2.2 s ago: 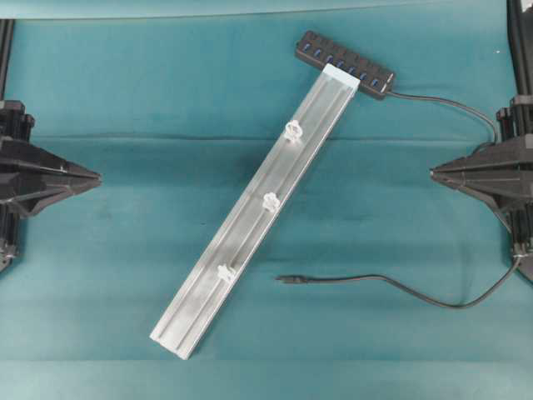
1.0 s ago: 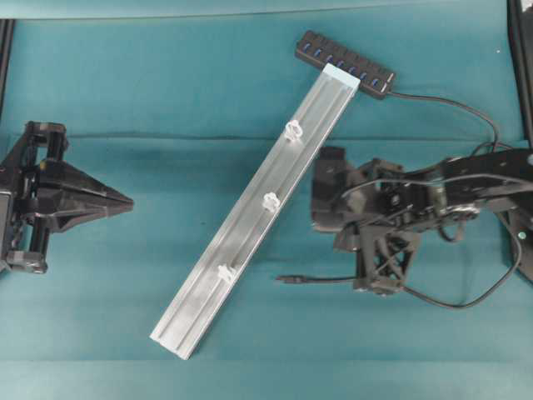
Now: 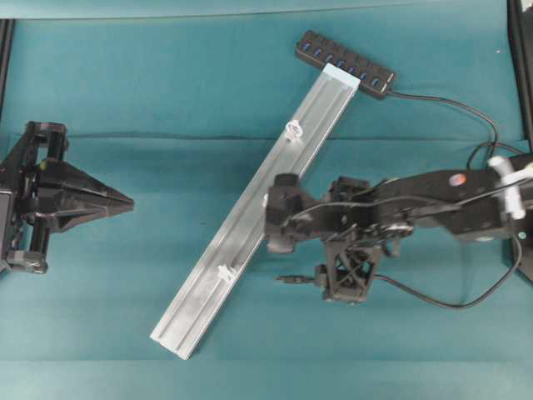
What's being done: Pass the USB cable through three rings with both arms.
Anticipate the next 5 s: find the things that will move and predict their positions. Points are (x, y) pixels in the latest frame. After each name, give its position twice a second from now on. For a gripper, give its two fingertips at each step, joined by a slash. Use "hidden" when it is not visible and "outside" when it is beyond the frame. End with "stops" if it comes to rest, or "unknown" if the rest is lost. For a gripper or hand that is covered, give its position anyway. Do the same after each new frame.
black USB cable: (437, 227) (437, 227) (437, 227) (437, 227) (437, 227) (437, 227) (437, 227) (437, 227) (443, 215) (452, 179) (459, 131)
robot's left gripper: (127, 203)/(127, 203) (127, 202)/(127, 202) (127, 202)/(127, 202) (127, 202)/(127, 202) (127, 201)/(127, 202) (128, 199)/(128, 199) (128, 198)/(128, 198) (128, 198)/(128, 198) (127, 198)/(127, 198) (126, 197)/(126, 197) (115, 184)/(115, 185)
robot's right gripper: (319, 283)/(323, 234) (320, 297)/(321, 252) (321, 307)/(321, 263) (321, 305)/(320, 264) (322, 297)/(321, 271) (324, 304)/(322, 284) (325, 298)/(325, 290) (325, 298)/(324, 290) (337, 269)/(336, 260) (350, 188)/(349, 179) (381, 70)/(380, 60)

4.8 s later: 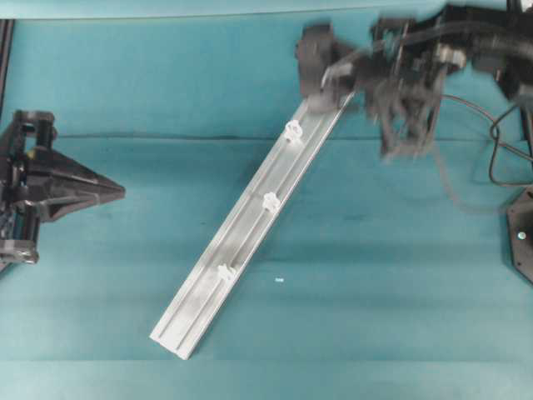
black USB cable: (458, 147) (461, 106) (462, 90) (459, 93) (455, 98) (453, 102) (451, 107) (447, 122) (443, 136) (441, 142) (441, 142)
robot's left gripper: (119, 189)/(119, 190) (113, 176)/(113, 178) (110, 160)/(109, 162) (120, 161)/(119, 164) (116, 157)/(115, 161) (117, 158)/(116, 161) (117, 158)/(116, 161) (117, 156)/(117, 160) (130, 161)/(130, 165) (174, 126)/(179, 147) (217, 119)/(236, 159)
robot's right gripper: (373, 116)/(372, 106) (378, 28)/(377, 19) (354, 38)/(350, 30) (351, 75)/(346, 68) (342, 85)/(336, 79) (332, 96)/(326, 90) (322, 106)/(317, 100) (314, 115)/(309, 110) (308, 130)/(303, 124) (309, 123)/(304, 116) (310, 125)/(305, 119)

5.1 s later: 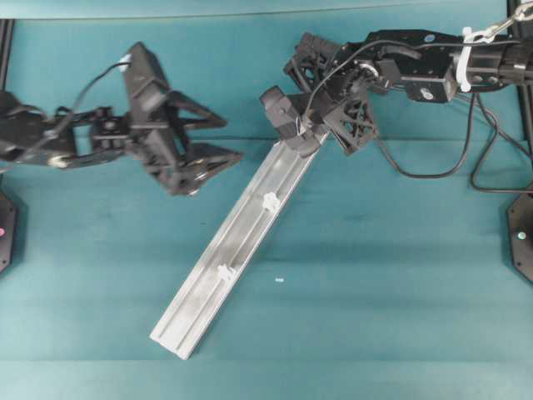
black USB cable: (441, 143) (440, 143) (440, 143) (440, 143) (440, 144) (439, 145) (438, 146) (435, 147) stops
robot's left gripper: (228, 115)/(247, 154) (253, 116)/(274, 152) (270, 121)/(291, 155) (282, 121)/(299, 147) (291, 138)/(294, 143) (290, 139)/(293, 143) (287, 144)/(289, 148) (278, 148)/(281, 151) (275, 143)/(277, 146) stops
robot's right gripper: (309, 128)/(304, 121) (306, 132)/(301, 126) (305, 133)/(300, 126) (304, 133)/(300, 126) (302, 132)/(298, 125) (303, 133)/(299, 126) (314, 157)/(296, 110) (318, 149)/(308, 98) (293, 156)/(281, 103) (286, 158)/(276, 110) (282, 140)/(280, 132)

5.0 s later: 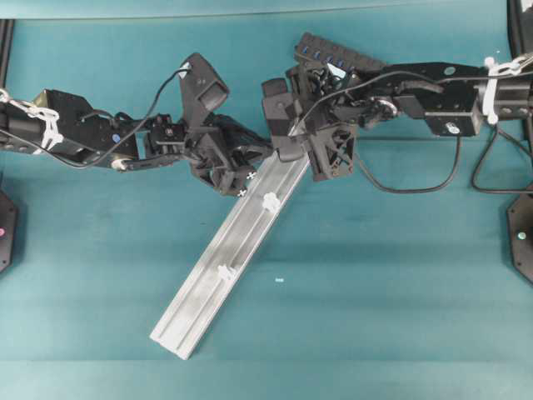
black USB cable: (431, 148) (431, 148) (430, 148) (428, 148) (425, 148) (422, 148) (419, 148) (417, 149) (416, 149) (415, 150) (411, 151)
robot's left gripper: (274, 145)/(276, 148) (271, 144)/(276, 152) (254, 135)/(277, 170) (198, 133)/(218, 172) (148, 138)/(162, 181) (143, 136)/(156, 179) stops
robot's right gripper: (282, 140)/(280, 132) (282, 141)/(280, 133) (286, 141)/(283, 133) (296, 157)/(292, 150) (304, 163)/(299, 157) (304, 169)/(299, 164) (299, 179)/(294, 173) (293, 183)/(287, 177) (292, 182)/(287, 176) (293, 181)/(288, 175) (290, 191)/(284, 185)

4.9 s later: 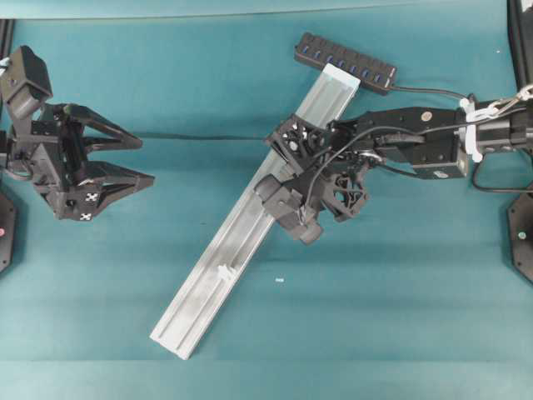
robot's left gripper: (141, 137)/(154, 180) (141, 138)/(154, 180) (167, 148)/(179, 186) (228, 183)/(244, 219) (255, 190)/(273, 224) (267, 193)/(282, 221) (269, 203)/(274, 212) (267, 206)/(268, 209) (269, 205)/(271, 208) (263, 207)/(265, 210) (262, 216)/(263, 218)
robot's right gripper: (290, 190)/(285, 184) (281, 200)/(276, 193) (278, 202)/(273, 195) (279, 202)/(274, 196) (278, 202)/(273, 195) (278, 202)/(273, 195) (277, 200)/(272, 194) (277, 201)/(272, 194) (285, 211)/(268, 186) (298, 219)/(271, 179) (294, 208)/(273, 163)

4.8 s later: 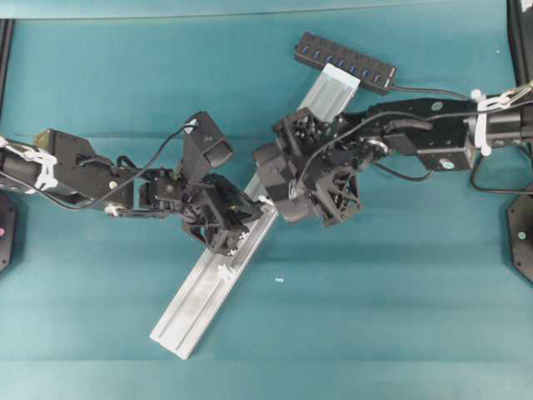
black USB cable: (406, 152) (394, 151) (383, 149) (379, 148) (378, 148) (377, 148) (377, 149) (374, 150) (369, 153) (362, 157) (355, 160)
robot's left gripper: (261, 213)/(263, 216) (260, 219)/(261, 221) (244, 237)/(245, 240) (244, 237)/(246, 239) (244, 237)/(245, 240) (246, 234)/(248, 237) (229, 218)/(247, 250) (179, 217)/(190, 255) (142, 227)/(145, 268) (135, 228)/(139, 269) (128, 227)/(132, 268)
robot's right gripper: (295, 210)/(272, 166) (293, 209)/(274, 163) (274, 227)/(252, 182) (265, 236)/(246, 198) (250, 225)/(247, 218) (252, 225)/(248, 219) (253, 220)/(249, 214) (256, 223)/(251, 218) (254, 235)/(249, 230) (249, 243)/(243, 238) (239, 252)/(234, 248)

